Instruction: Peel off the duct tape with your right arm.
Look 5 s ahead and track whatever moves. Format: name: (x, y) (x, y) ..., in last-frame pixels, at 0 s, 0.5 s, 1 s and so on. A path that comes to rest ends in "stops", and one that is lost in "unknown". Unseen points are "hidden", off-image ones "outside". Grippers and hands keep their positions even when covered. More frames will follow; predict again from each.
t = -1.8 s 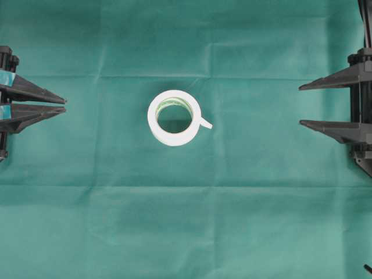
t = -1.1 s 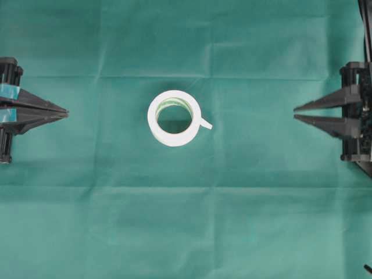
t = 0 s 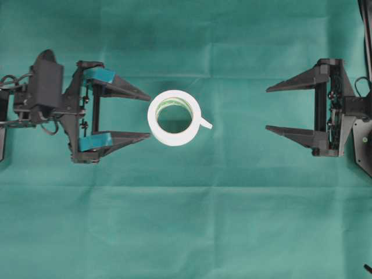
white duct tape roll: (174, 118) (174, 118) (174, 118) (174, 118) (174, 118) (173, 117) (169, 115) (165, 114) (168, 109) (167, 104) (167, 103)
robot's left gripper: (136, 114) (137, 122) (143, 121) (158, 129) (164, 133) (165, 134) (165, 135) (165, 134) (167, 132) (169, 126) (170, 126)
robot's right gripper: (279, 112) (270, 111) (258, 111) (257, 111) (256, 112) (254, 113) (254, 113) (254, 113) (254, 113) (254, 113) (237, 112)

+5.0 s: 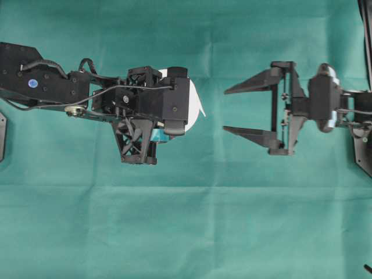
white duct tape roll: (167, 103) (167, 103) (166, 107) (165, 109) (165, 110) (165, 113) (167, 117) (166, 115) (166, 112) (166, 109) (166, 108)
robot's left gripper: (170, 126) (170, 126) (170, 130) (169, 133) (168, 134) (168, 136) (168, 142) (168, 139) (168, 134) (168, 133) (166, 131)
robot's right gripper: (237, 112) (217, 109) (212, 102) (211, 99) (213, 100) (214, 100) (214, 99) (213, 102) (212, 106) stops

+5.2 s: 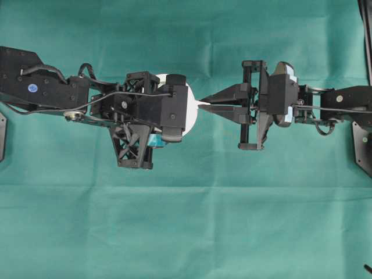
white duct tape roll: (166, 108) (165, 112) (163, 126) (166, 132) (176, 135) (194, 138) (211, 136) (215, 127) (214, 119) (215, 115) (211, 110)
robot's left gripper: (166, 131) (166, 135) (162, 154) (161, 160) (171, 168) (182, 170) (196, 168) (199, 162) (189, 157) (188, 154) (183, 149)
robot's right gripper: (212, 108) (212, 107) (206, 97) (201, 86) (201, 71) (197, 64) (195, 62) (195, 63) (195, 63) (195, 66) (196, 67)

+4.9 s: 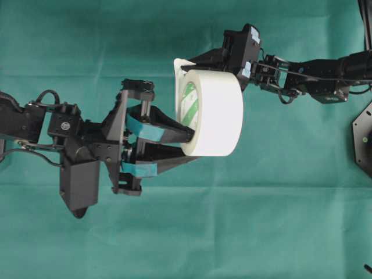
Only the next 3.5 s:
white duct tape roll: (211, 113) (209, 98) (201, 85) (188, 85) (185, 111) (176, 134) (166, 153) (164, 166)
robot's left gripper: (185, 153) (185, 136) (178, 125) (165, 123) (161, 146) (150, 162) (137, 177) (132, 191)
robot's right gripper: (196, 66) (197, 66) (197, 66) (195, 65) (200, 67) (208, 69) (209, 69) (201, 65)

